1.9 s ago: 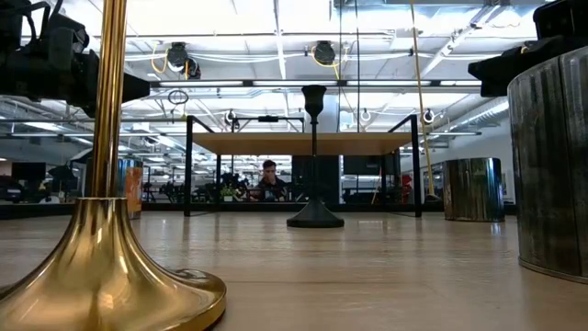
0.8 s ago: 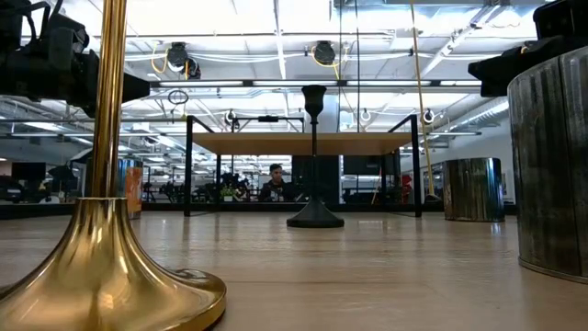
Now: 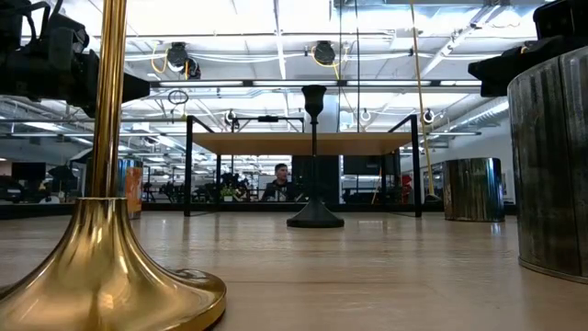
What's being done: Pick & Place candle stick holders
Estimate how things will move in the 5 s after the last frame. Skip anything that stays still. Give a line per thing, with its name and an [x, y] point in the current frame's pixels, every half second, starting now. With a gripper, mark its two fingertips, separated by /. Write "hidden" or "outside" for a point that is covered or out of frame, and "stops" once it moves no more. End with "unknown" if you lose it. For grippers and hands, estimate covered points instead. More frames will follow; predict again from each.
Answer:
metal cup with orange label: [115, 189] [115, 189] [115, 189] [115, 189] [115, 189] [115, 189] [115, 189] [120, 163] [125, 137] [169, 91] [216, 73]
robot's left gripper: [150, 90]/[149, 85] [150, 90]/[149, 85] [150, 87]/[148, 83] [135, 76]/[130, 69] [131, 92]/[127, 86] [142, 128]/[140, 124] [127, 160]/[129, 161] [126, 166]/[126, 166] [126, 125]/[126, 125] [154, 34]/[154, 34] [231, 48]/[231, 48]
robot's right gripper: [480, 81]/[473, 82] [480, 81]/[473, 82] [477, 57]/[471, 61] outside outside outside stops

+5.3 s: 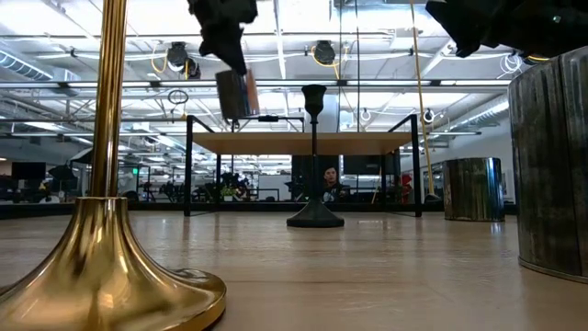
metal cup with orange label: [237, 94] [235, 102] [233, 110] [231, 119] stops
metal cup with blue label: [473, 189] [473, 189] [473, 189] [473, 189] [473, 189] [473, 189] [473, 189] [473, 189] [474, 188] [464, 177] [391, 95]
robot's left gripper: [242, 73]/[242, 73] [237, 101]/[237, 101] [241, 99]/[242, 99] [248, 94]/[248, 94] [230, 19]/[231, 18] outside [187, 41]/[186, 40] [187, 39]/[187, 38] stops
robot's right gripper: outside/[423, 1] outside/[421, 6] outside/[419, 8] outside/[419, 9] [410, 19]/[405, 33] [379, 38]/[376, 51] [444, 124]/[442, 126] [468, 148]/[464, 146] [472, 159]/[470, 157] [458, 149]/[458, 149] [386, 26]/[386, 26]

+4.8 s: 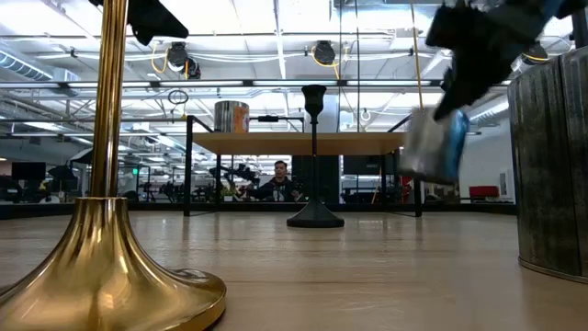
metal cup with blue label: [434, 145] [328, 20] [323, 54] [318, 89] [315, 116] [316, 117] [317, 118] [317, 118] [316, 118] [308, 118] [304, 118]
robot's right gripper: [427, 101]/[427, 101] outside [298, 39]/[298, 39] [305, 95]/[305, 95] [309, 97]/[310, 97] [309, 99]/[310, 100] [306, 95]/[309, 97] [331, 82]/[338, 87] [326, 117]/[335, 119] [318, 113]/[326, 115] [337, 84]/[343, 88]

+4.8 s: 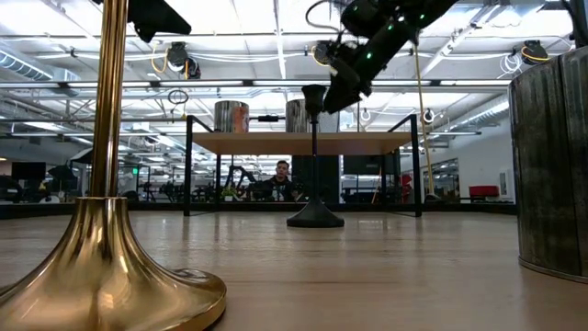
ribbed galvanized metal cup: [570, 164] [570, 164] [570, 164] [570, 164] [538, 137] [485, 92] [431, 48] [367, 74] [363, 102] [368, 115] [369, 116]
robot's right gripper: [324, 106]/[332, 109] [356, 44]/[354, 62] [499, 45]/[472, 81] [580, 80]/[539, 124] [570, 97]/[546, 123] [518, 112]/[517, 114] [408, 52]/[408, 52] [359, 59]/[359, 59] [371, 97]/[371, 97] [371, 104]/[371, 104] [364, 103]/[365, 102]

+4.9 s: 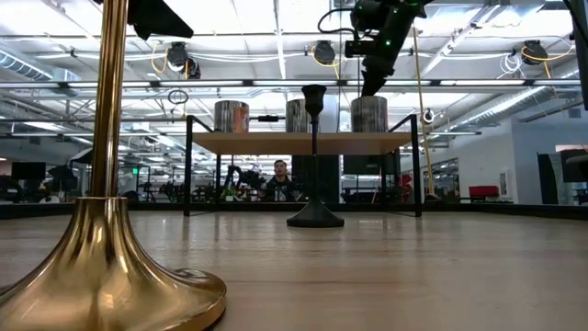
robot's right gripper: [364, 103]/[364, 103] [360, 78]/[361, 77] [370, 92]/[370, 92] [371, 122]/[371, 121] [372, 121]/[372, 121] [364, 116]/[364, 116] [311, 64]/[311, 64] [303, 108]/[303, 108] [306, 113]/[306, 113] [305, 110]/[305, 110] [293, 70]/[293, 70]

